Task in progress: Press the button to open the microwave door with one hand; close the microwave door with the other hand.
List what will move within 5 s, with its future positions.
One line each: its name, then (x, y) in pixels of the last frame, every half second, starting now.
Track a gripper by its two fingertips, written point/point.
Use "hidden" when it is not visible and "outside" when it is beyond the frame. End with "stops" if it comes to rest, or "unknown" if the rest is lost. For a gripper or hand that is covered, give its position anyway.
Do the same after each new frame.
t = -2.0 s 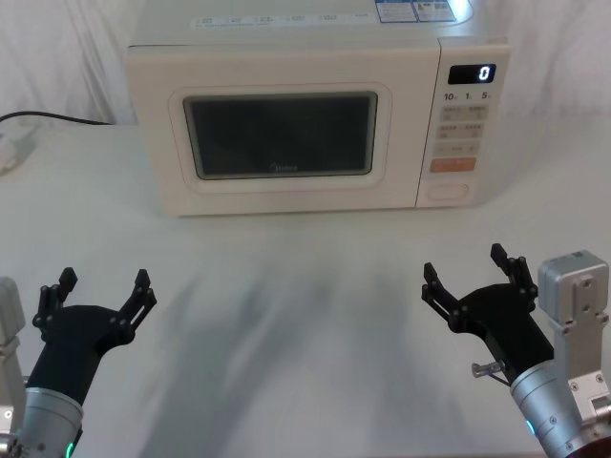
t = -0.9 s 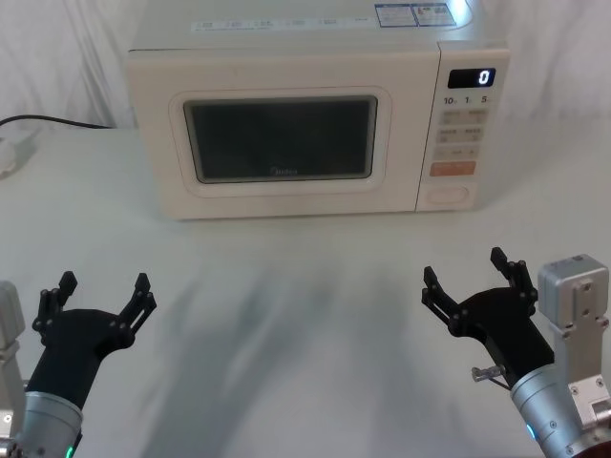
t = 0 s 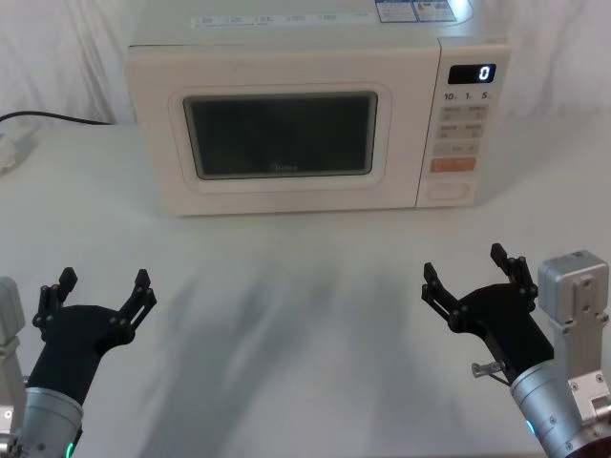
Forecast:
right gripper: (429, 265)/(495, 246) (429, 265)/(495, 246) (429, 265)/(495, 246) (429, 265)/(495, 246) (434, 265)/(491, 248) (446, 263)/(480, 253) (456, 261)/(470, 258) (460, 261)/(469, 259) (459, 247)/(466, 245) (452, 230)/(459, 228) (453, 210)/(459, 210)

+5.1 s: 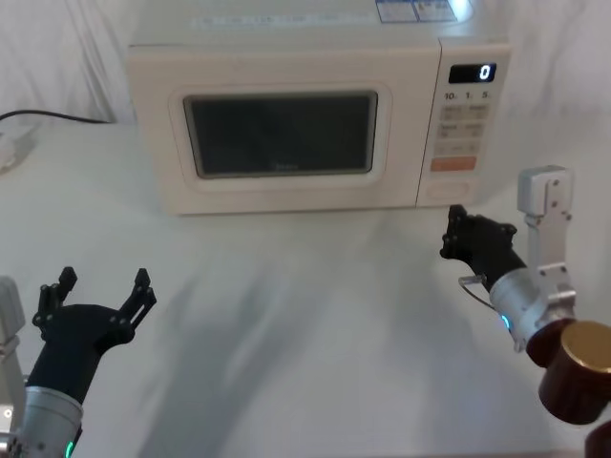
white microwave door with dark window: (284, 132) (284, 132) (284, 132) (284, 132) (284, 131) (283, 130) (282, 129) (269, 177) (232, 220) (222, 226) (222, 226)
right gripper: (453, 206)/(459, 206) (452, 200)/(458, 200) (450, 195)/(457, 195) (453, 190)/(460, 190) (455, 186)/(461, 186) (453, 184)/(460, 184) (451, 182)/(458, 182) (446, 186)/(454, 185) (443, 187)/(450, 186) (453, 206)/(459, 205) (467, 211)/(474, 210)

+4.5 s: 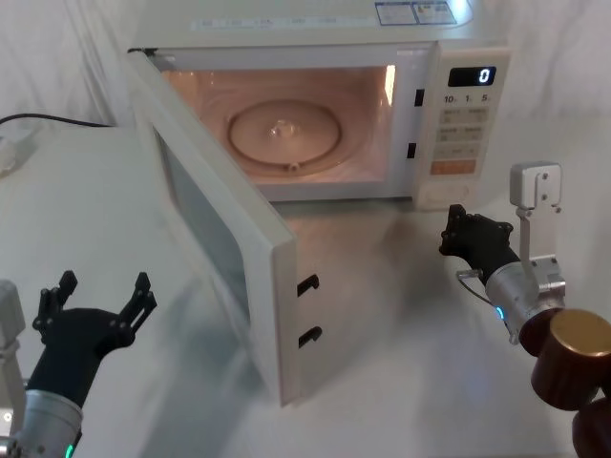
right gripper: (453, 206)/(459, 205) (467, 211)/(474, 210) (482, 215)/(489, 215) (494, 219)/(501, 219) (492, 218)/(502, 218) (482, 217)/(508, 216) (472, 218)/(517, 215) (464, 219)/(525, 215) stops

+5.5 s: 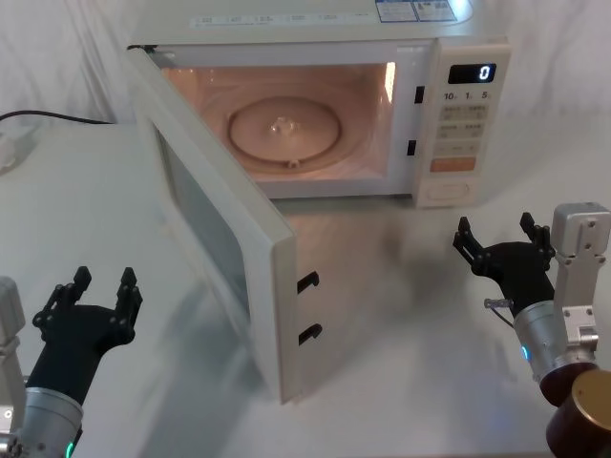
white microwave door with dark window: (222, 226) (222, 226) (222, 226) (222, 226) (222, 226) (222, 226) (222, 226) (242, 206) (262, 187) (282, 167) (283, 155)
left gripper: (84, 268)/(128, 269) (96, 266)/(117, 266) (101, 254)/(117, 255) (107, 243)/(117, 244) (115, 222)/(123, 223) (137, 197)/(145, 198) (172, 171)/(180, 172) (203, 154)/(211, 156) (234, 138)/(242, 139) (265, 121)/(273, 123) (280, 106)/(288, 108)

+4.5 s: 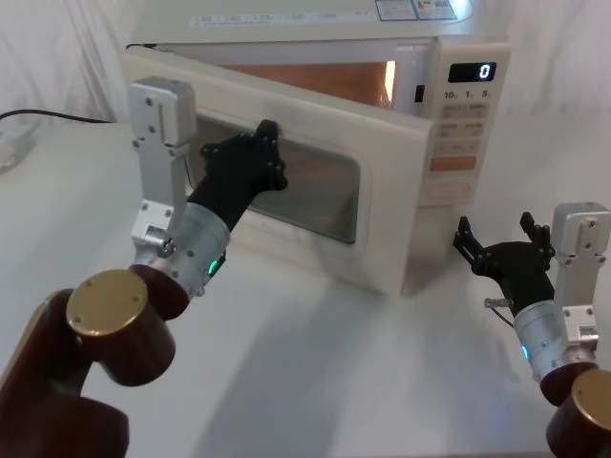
white microwave door with dark window: (282, 167) (283, 155) (284, 145) (284, 141) (285, 136) (286, 134) stops
left gripper: (265, 121)/(273, 123) (280, 106)/(288, 108) (294, 93)/(302, 95) (304, 89)/(311, 91) (309, 84)/(316, 86) (311, 79)/(319, 81) (313, 74)/(321, 76) (316, 70)/(323, 72) (317, 70)/(325, 72) (315, 77)/(323, 78) (304, 98)/(311, 100)

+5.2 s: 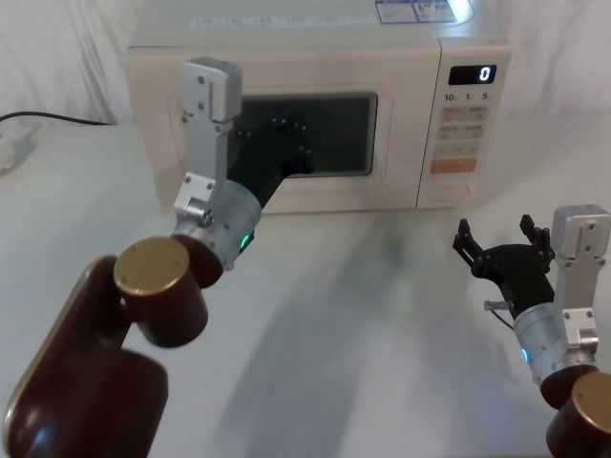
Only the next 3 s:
left gripper: (295, 112)/(303, 114) (249, 168)/(257, 170) (214, 209)/(221, 210) (196, 217)/(203, 218) (197, 218)/(204, 219) (198, 219)/(205, 219) (195, 217)/(211, 217)

